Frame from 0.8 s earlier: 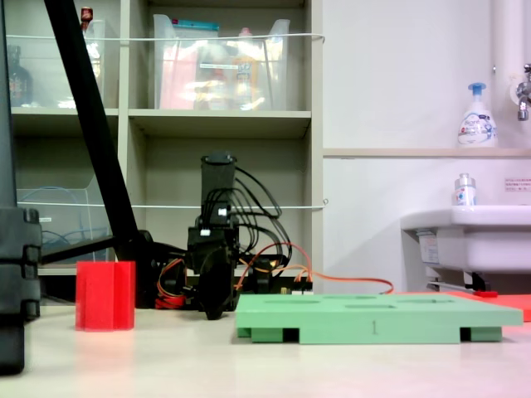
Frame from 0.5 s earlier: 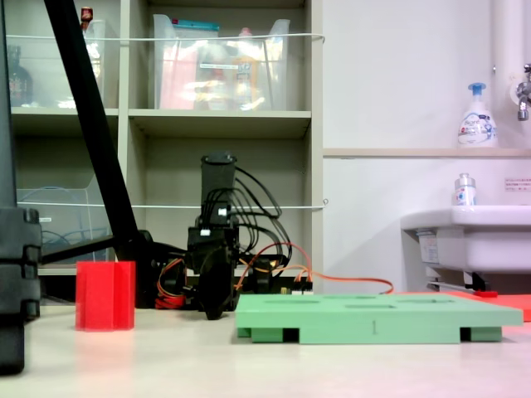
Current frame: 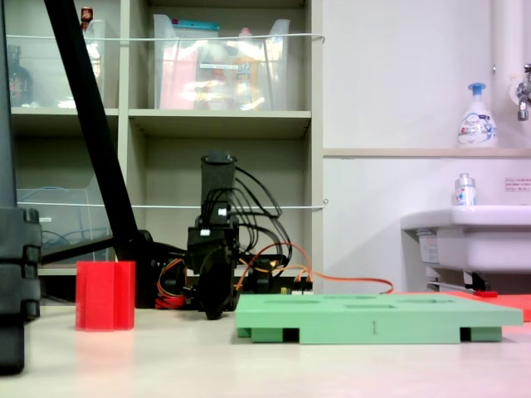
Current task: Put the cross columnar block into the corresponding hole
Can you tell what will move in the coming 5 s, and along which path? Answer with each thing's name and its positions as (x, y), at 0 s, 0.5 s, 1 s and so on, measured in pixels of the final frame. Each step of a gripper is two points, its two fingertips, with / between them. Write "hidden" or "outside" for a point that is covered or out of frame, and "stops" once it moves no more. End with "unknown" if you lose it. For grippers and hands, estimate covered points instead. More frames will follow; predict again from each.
red cross-shaped block: (105, 296) (105, 296) (105, 296) (105, 296) (105, 296) (105, 296) (105, 296) (106, 295) (108, 294) (117, 282) (159, 260)
gripper: (216, 355)/(220, 329) (192, 343)/(210, 324) (183, 270)/(215, 259) (174, 234)/(201, 223) (163, 243)/(182, 243) (158, 254)/(173, 262) (156, 261)/(168, 276) (154, 278)/(160, 290) (158, 278)/(163, 292) (159, 268)/(164, 279) (175, 240)/(191, 241)

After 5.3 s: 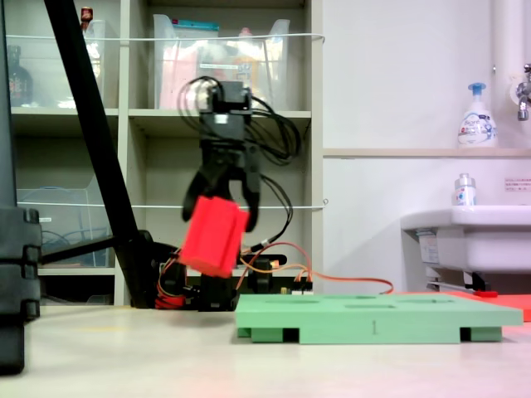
red cross-shaped block: (213, 237) (306, 242) (373, 246) (413, 261) (424, 270) (426, 281) (427, 294) (427, 298) stops
gripper: (204, 231)/(244, 229) (259, 234)/(314, 235) (329, 244)/(384, 239) (353, 261)/(406, 256) (366, 269)/(418, 263) (369, 281)/(421, 276) (376, 300)/(430, 293) (350, 284)/(438, 270) (260, 149)/(334, 102) (204, 241)/(216, 200) (215, 351)/(219, 318)

